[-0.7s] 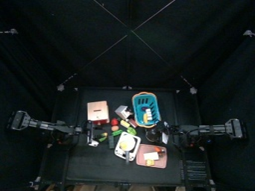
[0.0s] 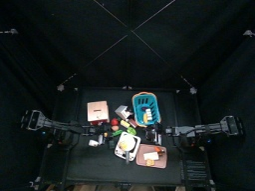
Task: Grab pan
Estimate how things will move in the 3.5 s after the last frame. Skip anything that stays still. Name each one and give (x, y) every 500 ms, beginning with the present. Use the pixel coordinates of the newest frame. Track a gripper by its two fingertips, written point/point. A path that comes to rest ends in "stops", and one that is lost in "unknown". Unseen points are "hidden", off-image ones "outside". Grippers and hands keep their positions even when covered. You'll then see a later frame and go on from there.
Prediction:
robot's left gripper: (114, 130)/(113, 139) (123, 129)/(124, 138) (126, 129)/(127, 138) (127, 131)/(127, 138) (127, 132)/(127, 139) (127, 133)/(128, 138) stops
robot's right gripper: (145, 140)/(145, 131) (141, 138)/(141, 129) stops

